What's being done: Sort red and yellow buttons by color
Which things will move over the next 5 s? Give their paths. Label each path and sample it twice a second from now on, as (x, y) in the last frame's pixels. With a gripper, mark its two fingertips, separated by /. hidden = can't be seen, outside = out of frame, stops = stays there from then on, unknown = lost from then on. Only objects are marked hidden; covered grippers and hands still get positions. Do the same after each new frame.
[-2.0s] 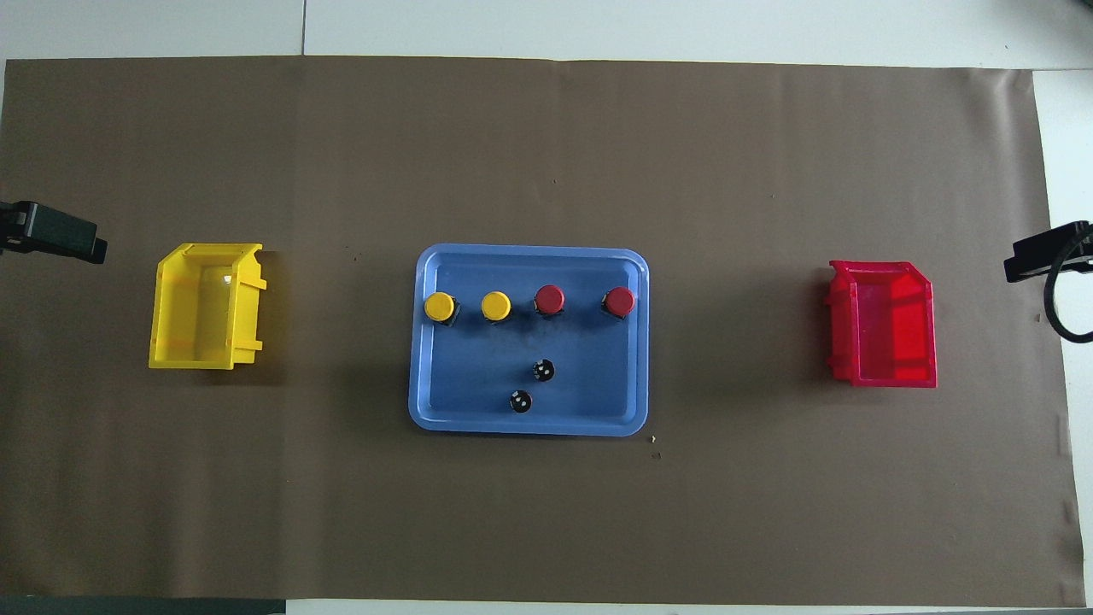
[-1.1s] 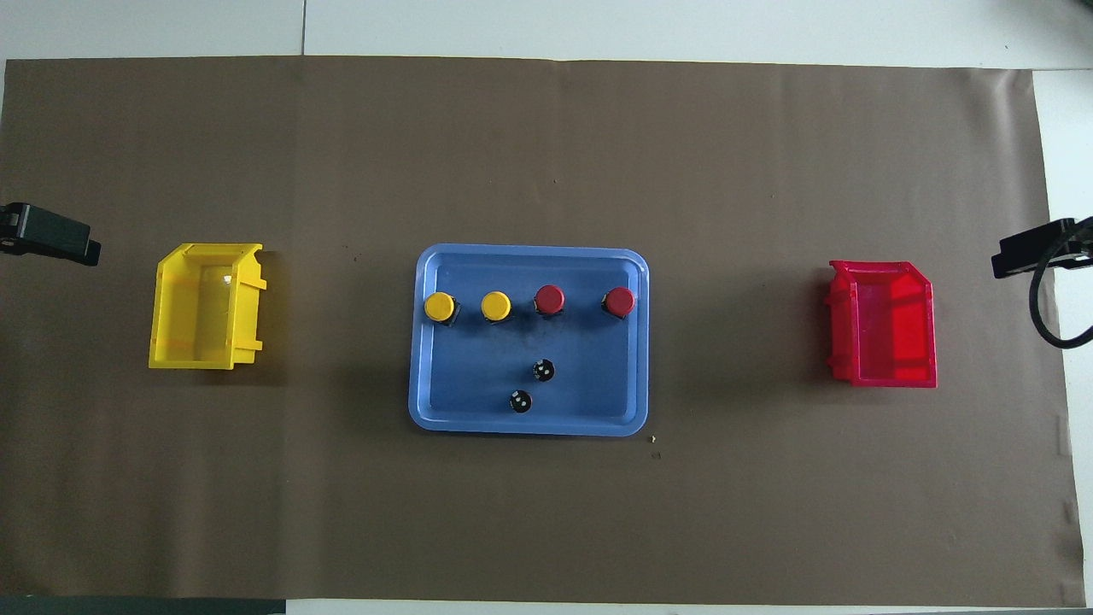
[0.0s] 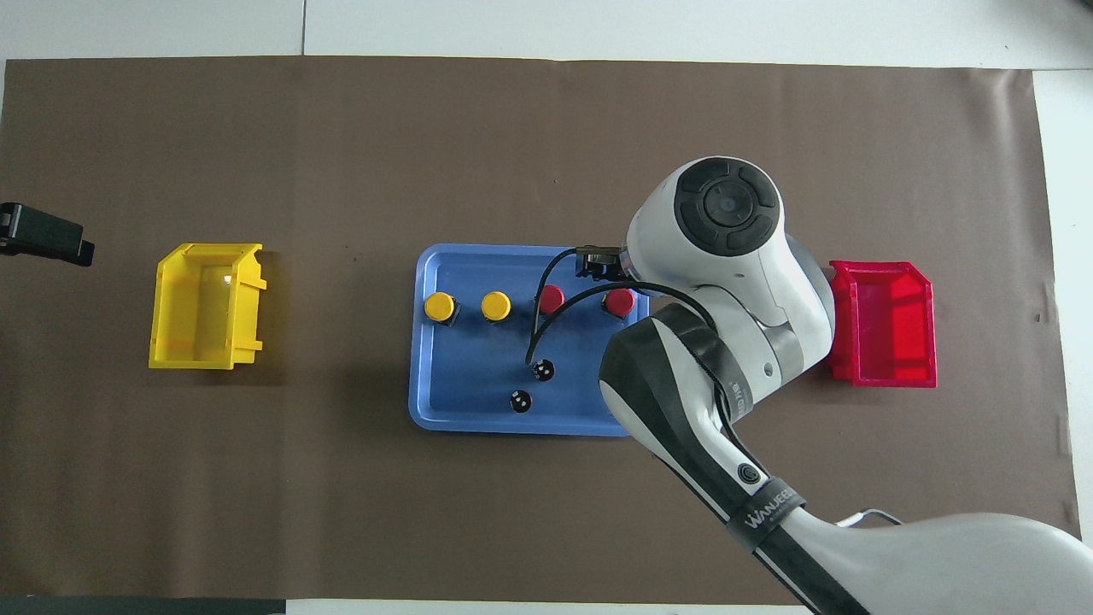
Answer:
red button: (618, 302) (618, 302) hidden hidden (702, 260) hidden hidden hidden hidden hidden (886, 350)
yellow button: (441, 307) (441, 307) (441, 307) (441, 307) (441, 307) (441, 307) (441, 307) (441, 307) (441, 307) (439, 306) (327, 283)
robot's left gripper: (80, 253)/outside (84, 253)/outside (92, 254)/outside (98, 264)/(2, 262) (188, 263)/(101, 266) (419, 286)/(363, 296) (443, 290)/(395, 299) (454, 297)/(407, 306) (453, 300)/(409, 309) (452, 296)/(425, 304) (319, 267)/(288, 273)
robot's right gripper: (666, 275)/(599, 269) (654, 300)/(602, 296) (645, 303)/(599, 301) (640, 305)/(599, 303) (657, 274)/(628, 273) (859, 281)/(826, 286) (956, 326)/(925, 333) (930, 335)/(901, 341) (910, 350)/(882, 356) (902, 348)/(873, 354) (940, 304)/(874, 319)

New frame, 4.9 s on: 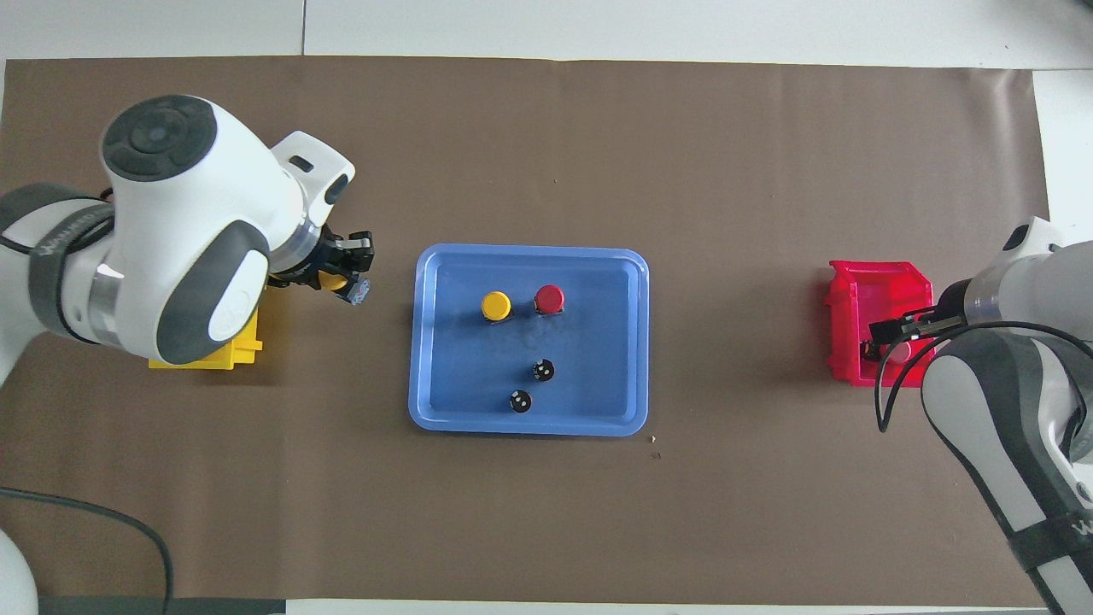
yellow button: (345, 284) (186, 279) (191, 316) (200, 329) (201, 334) (200, 335) (200, 335) hidden hidden (200, 335) hidden
robot's left gripper: (346, 272)/(316, 278) (168, 263)/(136, 264) (181, 308)/(152, 306) (201, 330)/(173, 328) (206, 327)/(159, 324) (136, 299)/(56, 294) (164, 259)/(80, 255) (439, 275)/(371, 285) (508, 289)/(445, 304) (515, 297)/(459, 314) (511, 298)/(485, 307)
robot's right gripper: (938, 314)/(876, 329) (744, 248)/(668, 249) (587, 265)/(519, 261) (581, 281)/(523, 278) (576, 294)/(527, 292) (573, 292)/(547, 291) (799, 238)/(767, 241) (925, 264)/(896, 270) (913, 278)/(886, 284) (900, 289)/(873, 294) (895, 296)/(869, 300)

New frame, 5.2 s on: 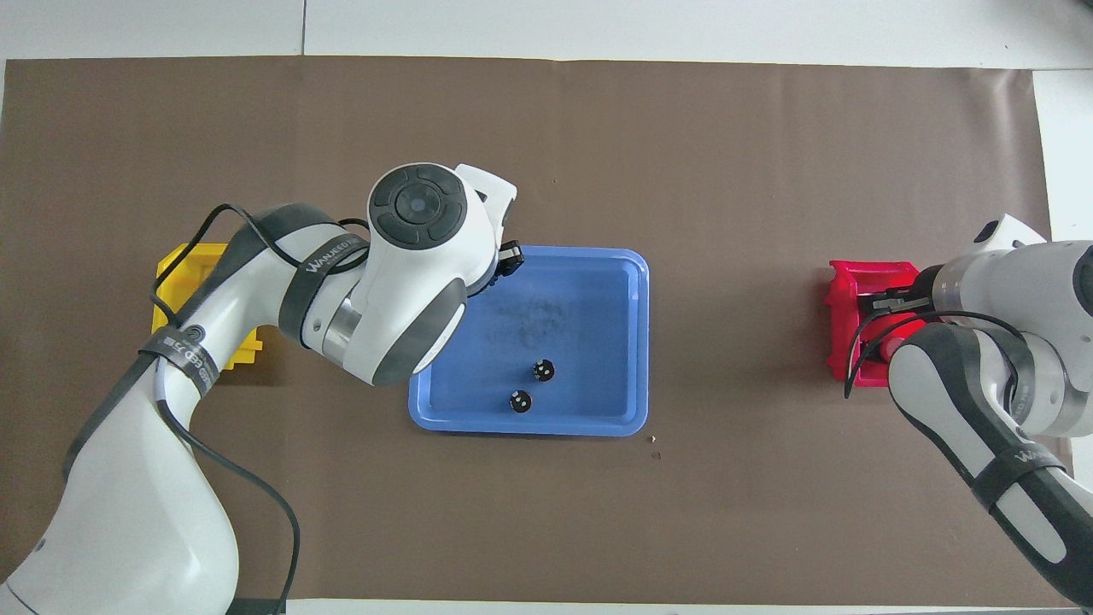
yellow button: hidden (304, 246) (204, 244) (197, 262) (208, 270) stops
robot's left gripper: (486, 277)/(460, 288) (275, 231)/(244, 235) (198, 241)/(168, 241) (197, 267)/(169, 267) (206, 267)/(179, 268) (213, 270)/(185, 271) (216, 269)/(172, 271) (183, 251)/(113, 252) (88, 251)/outside (69, 270)/outside (100, 265)/(4, 252)
robot's right gripper: (895, 296)/(870, 300) (908, 284)/(863, 293) (987, 256)/(920, 270) outside/(1037, 276) outside/(1057, 278) outside/(1055, 283) outside/(1049, 276) outside/(1043, 277) outside/(1032, 280) stops

